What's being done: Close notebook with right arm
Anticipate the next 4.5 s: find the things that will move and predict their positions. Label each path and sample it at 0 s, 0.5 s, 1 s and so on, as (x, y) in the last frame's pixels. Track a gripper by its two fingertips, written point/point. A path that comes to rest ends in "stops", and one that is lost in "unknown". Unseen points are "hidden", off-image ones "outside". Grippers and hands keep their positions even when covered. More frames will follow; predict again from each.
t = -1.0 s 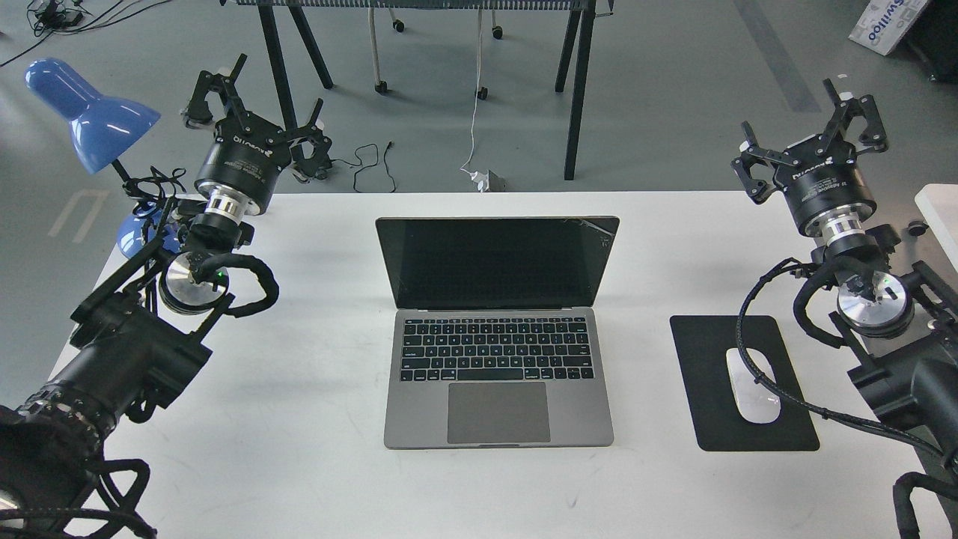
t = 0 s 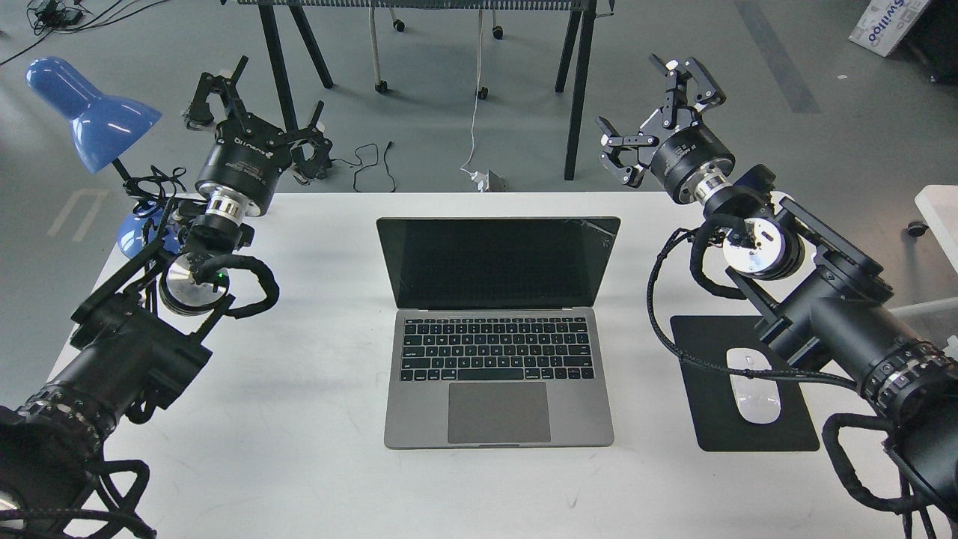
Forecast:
grey laptop: (497, 331) (497, 334) (498, 352) (498, 374) stops
robot's right gripper: (656, 61)/(606, 118) (597, 97)/(557, 155) (593, 131)/(557, 192) (573, 200)/(545, 262) (544, 265)/(533, 325) (540, 322)/(533, 381) (545, 329)/(540, 387) (551, 338)/(549, 395) (558, 314)/(552, 371) (714, 103)/(662, 162)

